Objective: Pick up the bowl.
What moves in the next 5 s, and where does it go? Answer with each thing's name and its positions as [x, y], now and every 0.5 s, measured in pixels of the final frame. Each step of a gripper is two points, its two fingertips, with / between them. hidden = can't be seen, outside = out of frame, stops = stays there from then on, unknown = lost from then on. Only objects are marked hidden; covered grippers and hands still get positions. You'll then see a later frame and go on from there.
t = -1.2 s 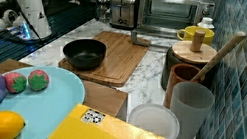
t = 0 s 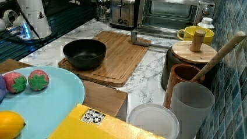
black bowl: [85, 54] [85, 54] [85, 54] [85, 54] [85, 54] [85, 54] [85, 54] [85, 54] [85, 54] [87, 54] [92, 53]
robot gripper: outside outside [86, 13]/[103, 16] [76, 23]/[92, 24] [65, 33]/[81, 34] [57, 44]/[72, 43] [60, 52]/[75, 49] [60, 56]/[74, 53] [57, 60]/[72, 57] [63, 59]/[71, 57] [71, 57]/[73, 55]

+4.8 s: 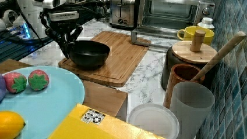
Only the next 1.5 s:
black bowl: [88, 55] [98, 52] [114, 39] [143, 11]
robot gripper: [68, 59]/[70, 57] [76, 54]/[78, 53] [81, 51]/[83, 50] outside

